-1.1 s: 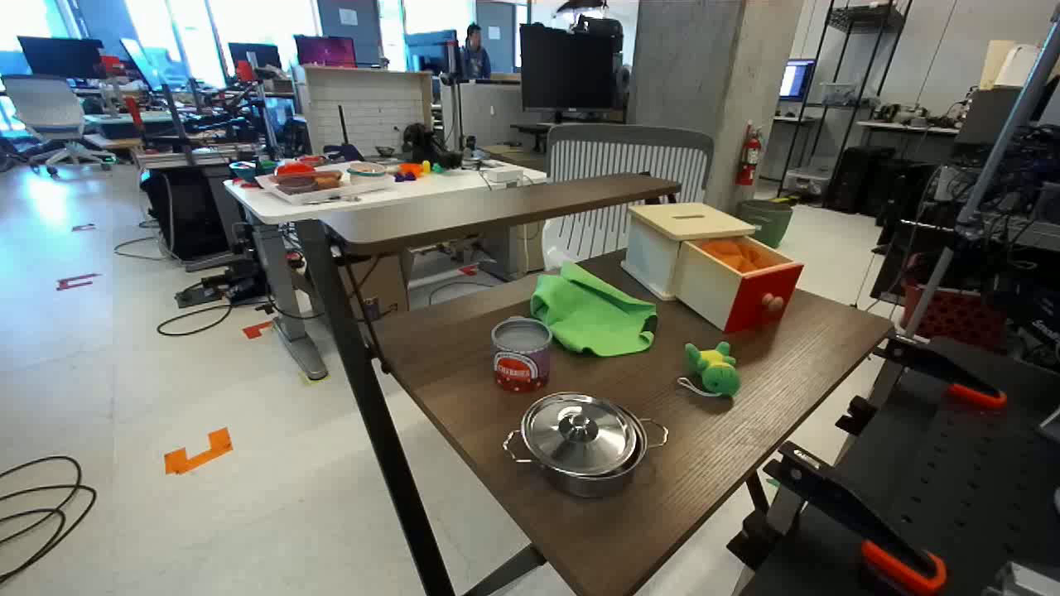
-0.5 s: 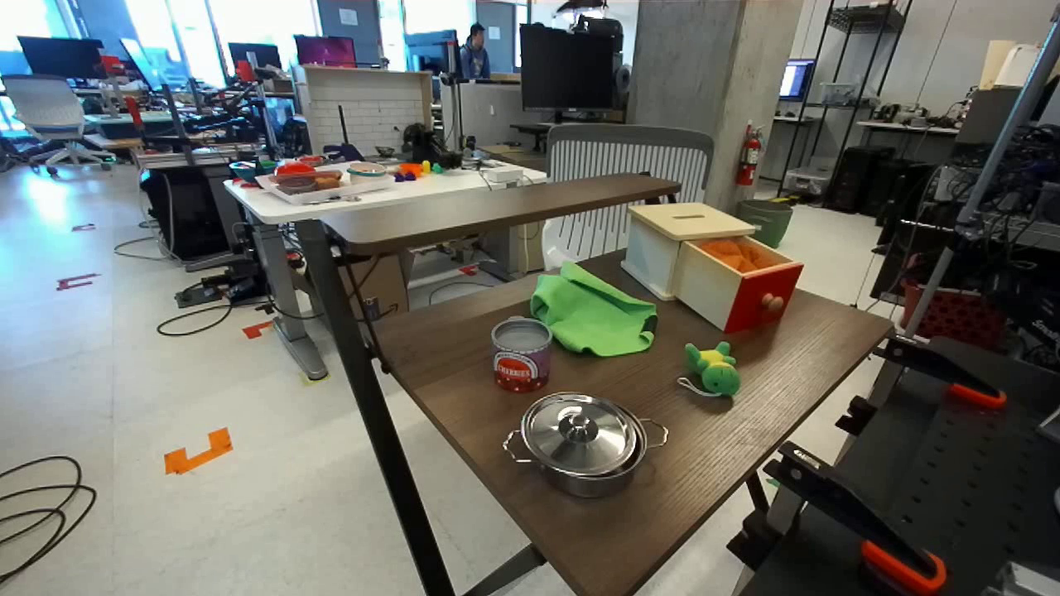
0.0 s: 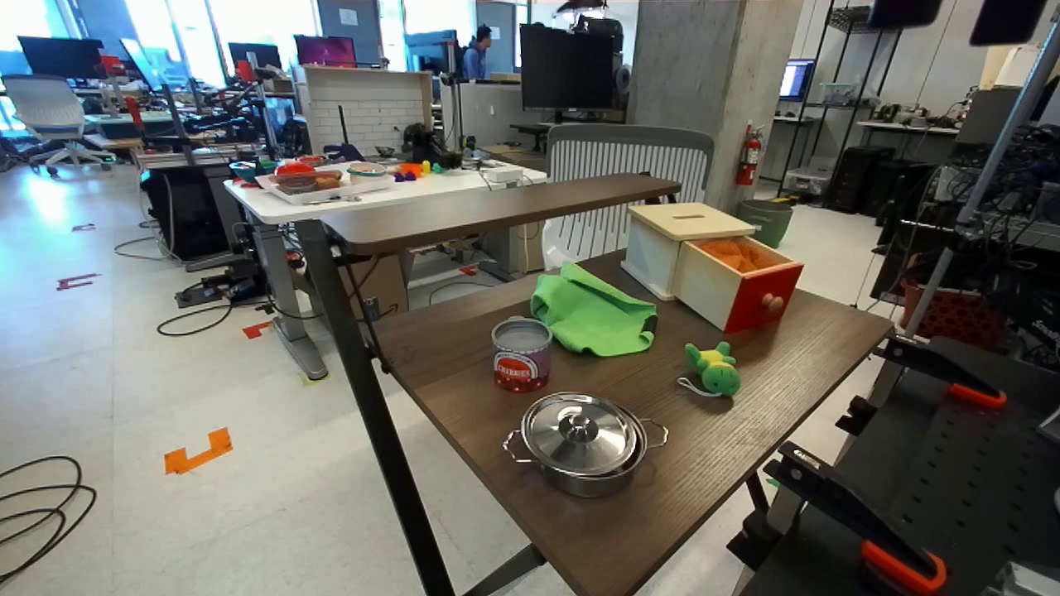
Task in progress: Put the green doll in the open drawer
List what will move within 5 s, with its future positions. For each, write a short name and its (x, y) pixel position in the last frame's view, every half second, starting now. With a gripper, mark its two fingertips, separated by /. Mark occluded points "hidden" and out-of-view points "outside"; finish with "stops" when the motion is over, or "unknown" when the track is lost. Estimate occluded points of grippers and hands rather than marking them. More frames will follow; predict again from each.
gripper: (993, 42)/(901, 29) (953, 110)/(865, 123) (960, 189)/(877, 210) (906, 226)/(827, 243) (843, 257)/(769, 269) (825, 297)/(753, 308) (793, 321)/(723, 329) (759, 350)/(688, 356) (743, 362)/(680, 369) (716, 372)/(691, 375) (706, 357)/(695, 359)

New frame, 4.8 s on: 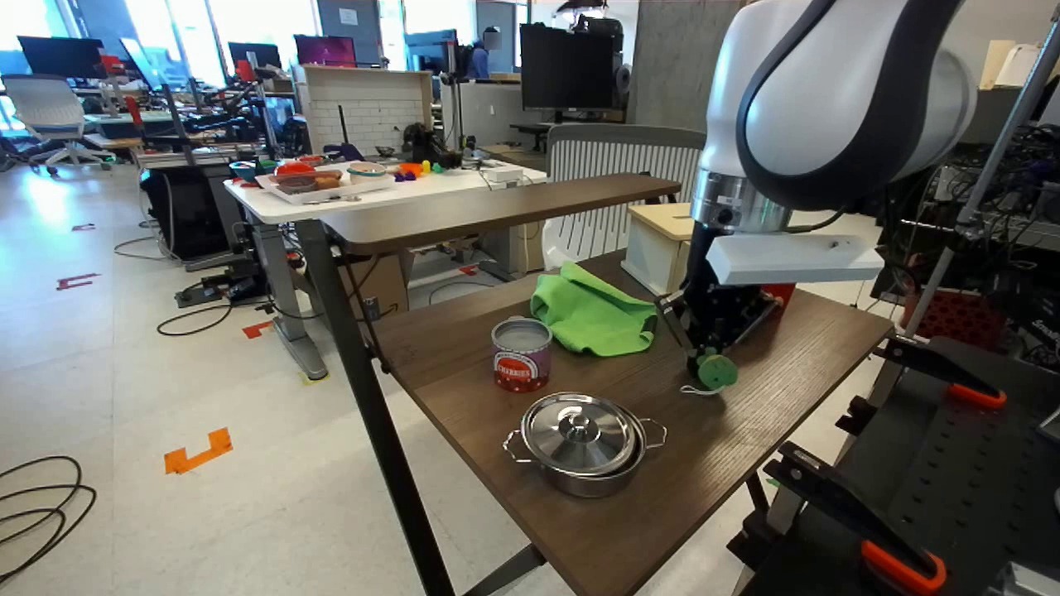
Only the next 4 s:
green plush doll: (712, 366) (711, 308) (712, 245) (726, 227) (753, 229) (766, 240) (759, 250) (751, 251) (746, 253)
gripper: (708, 370)/(695, 371) (705, 313)/(694, 314) (705, 248)/(694, 248) (718, 229)/(707, 228) (750, 232)/(739, 231) (767, 249)/(757, 249) (755, 254)/(744, 254) (762, 252)/(727, 250) (772, 237)/(711, 230)

